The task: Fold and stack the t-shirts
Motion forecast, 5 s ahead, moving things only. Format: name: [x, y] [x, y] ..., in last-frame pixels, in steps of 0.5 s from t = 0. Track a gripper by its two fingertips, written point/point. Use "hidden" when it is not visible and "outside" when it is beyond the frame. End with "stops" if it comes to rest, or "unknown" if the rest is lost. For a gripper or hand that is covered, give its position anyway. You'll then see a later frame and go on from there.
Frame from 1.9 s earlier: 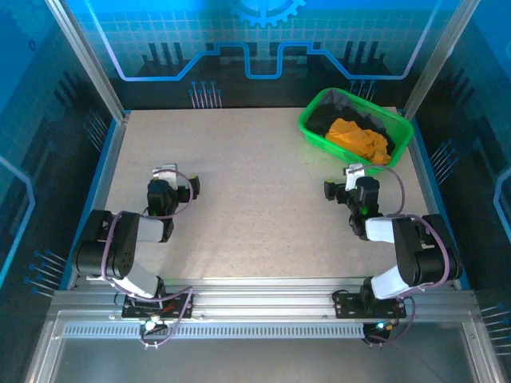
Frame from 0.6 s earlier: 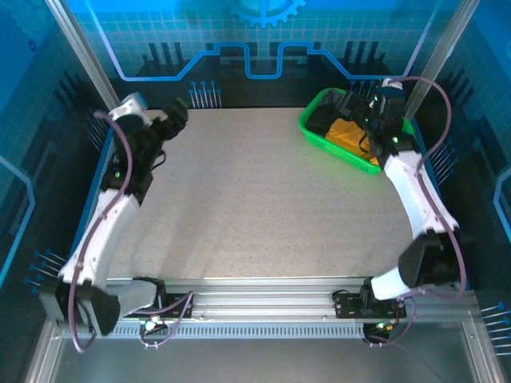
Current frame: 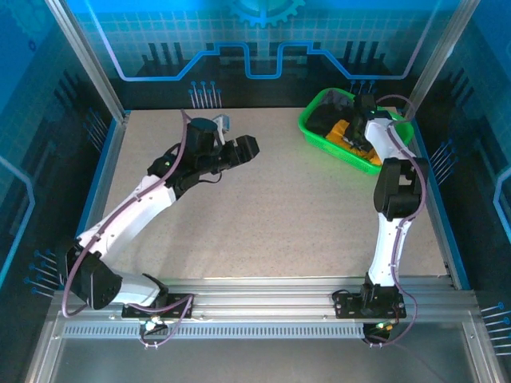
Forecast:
orange t-shirt: [358, 142] [349, 92] [255, 114] [238, 192] [239, 190] [243, 181] [244, 137] [244, 132] [244, 155] [244, 172] [244, 172]
robot's left gripper: [239, 154]/[257, 146] [227, 159]/[245, 151] [174, 157]/[197, 145] [181, 196]/[200, 185] [201, 233]/[214, 215] [205, 202]/[206, 201] [207, 96]/[207, 96] [228, 65]/[229, 64] [198, 129]/[216, 117] [229, 217]/[245, 210] [248, 198]/[263, 197]
robot's right gripper: [353, 144]/[355, 145] [355, 87]/[356, 88] [265, 103]/[266, 103] [269, 169]/[283, 168] [270, 205]/[281, 202] [275, 190]/[275, 190] [306, 140]/[307, 140] [258, 179]/[258, 179] [232, 190]/[241, 189] [280, 180]/[288, 182] [295, 179]/[304, 182]

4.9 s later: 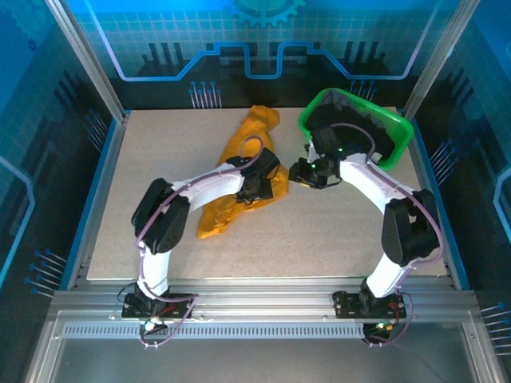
orange t-shirt: [244, 172] [244, 172] [248, 153] [251, 133] [268, 182] [259, 184] [250, 186] [244, 183] [250, 148] [254, 166] [257, 185]
robot's left gripper: [247, 197]/[264, 195] [249, 190]/[250, 190] [212, 86]/[212, 86] [274, 72]/[275, 72] [248, 211]/[248, 211] [200, 208]/[200, 208] [193, 199]/[193, 199] [186, 181]/[186, 181] [169, 107]/[169, 107] [150, 51]/[150, 51] [180, 184]/[180, 184]
robot's right gripper: [291, 179]/[300, 182] [298, 179]/[307, 182] [297, 171]/[306, 175] [318, 167]/[327, 171] [323, 173]/[333, 178] [289, 195]/[301, 199] [286, 182]/[290, 184] [293, 168]/[294, 168] [305, 116]/[306, 116] [322, 78]/[323, 78] [315, 208]/[315, 208]

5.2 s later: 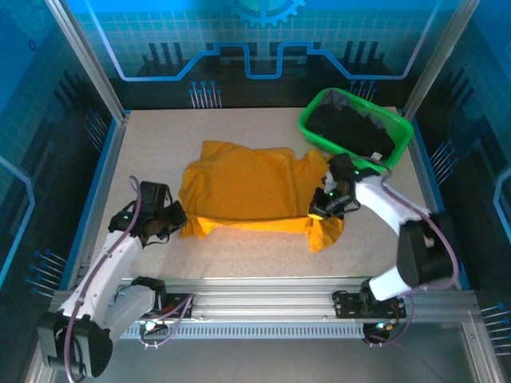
robot's left gripper: [183, 218]/[183, 218] [189, 223]/[190, 223] [190, 223]/[191, 223] [190, 221]/[191, 221] [190, 221]/[191, 221] [193, 221]/[193, 221] [193, 222]/[193, 221] [208, 233]/[208, 233] [186, 232]/[205, 222] [190, 241]/[194, 238] [181, 192]/[181, 191]
robot's right gripper: [310, 215]/[311, 215] [315, 204]/[327, 208] [320, 238]/[333, 246] [332, 223]/[333, 223] [353, 227]/[353, 227] [345, 206]/[356, 213] [342, 231]/[352, 238] [352, 227]/[353, 227] [360, 229]/[360, 229] [360, 220]/[360, 221] [360, 209]/[360, 210]

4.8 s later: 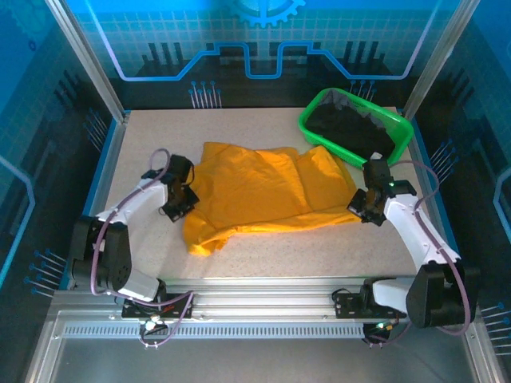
orange t-shirt: [263, 193] [266, 188] [267, 186] [267, 186] [267, 187] [266, 188] [265, 189] [265, 189] [263, 186] [258, 159] [211, 131]
robot's left gripper: [187, 212]/[187, 212] [181, 189]/[188, 186] [179, 213]/[191, 207] [185, 210]/[195, 204] [202, 228]/[202, 228] [213, 234]/[224, 227] [179, 221]/[187, 213] [179, 224]/[189, 217] [190, 218]/[190, 218] [161, 131]/[161, 131] [66, 86]/[66, 86]
robot's right gripper: [359, 213]/[360, 213] [358, 206]/[359, 207] [357, 203]/[358, 203] [357, 203]/[357, 203] [357, 203]/[357, 203] [357, 201]/[357, 201] [356, 200]/[356, 200] [355, 200]/[356, 200] [355, 199]/[355, 199] [347, 119]/[348, 119] [381, 77]/[382, 77]

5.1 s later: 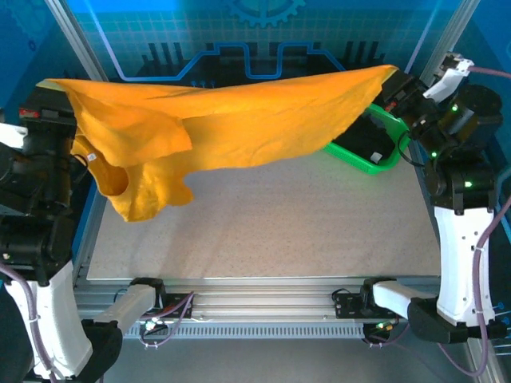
orange t-shirt: [200, 127] [211, 151] [187, 86] [207, 160] [213, 185] [213, 182] [214, 176] [214, 169] [214, 169] [214, 169] [213, 175]
robot's left gripper: [53, 82]/[53, 82] [111, 80]/[111, 80] [85, 44]/[85, 43] [152, 208]/[156, 190] [165, 239]/[170, 227] [170, 215]/[176, 204] [175, 185]/[183, 172] [157, 234]/[166, 219] [160, 241]/[164, 228] [162, 228]/[162, 228] [163, 243]/[163, 243]
robot's right gripper: [387, 73]/[388, 73] [306, 59]/[306, 59] [299, 45]/[300, 46] [320, 169]/[331, 176] [304, 197]/[314, 201] [285, 194]/[292, 195] [285, 172]/[292, 173] [301, 181]/[312, 184] [319, 192]/[327, 197] [314, 195]/[321, 200] [319, 196]/[320, 197]

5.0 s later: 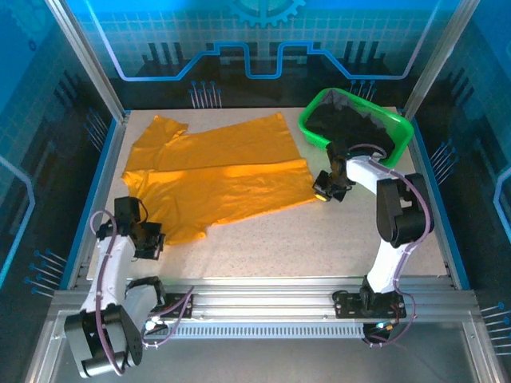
orange t-shirt: [213, 175] [219, 187] [219, 184] [221, 175] [220, 174] [219, 173] [218, 173] [218, 173] [220, 175] [223, 176] [224, 178]
robot's left gripper: [163, 243]/[163, 243] [165, 257]/[165, 256] [160, 243]/[160, 243] [154, 216]/[154, 216] [150, 204]/[150, 204] [149, 199]/[151, 196] [143, 226]/[148, 213] [151, 244]/[152, 232] [151, 242]/[151, 239] [149, 243]/[151, 228] [153, 240]/[153, 240]
robot's right gripper: [319, 196]/[319, 197] [331, 215]/[331, 215] [326, 193]/[326, 194] [319, 177]/[319, 177] [310, 168]/[311, 168] [307, 163]/[312, 165] [309, 178]/[322, 183] [310, 188]/[319, 193] [317, 187]/[318, 187] [322, 194]/[322, 195] [323, 199]/[323, 199]

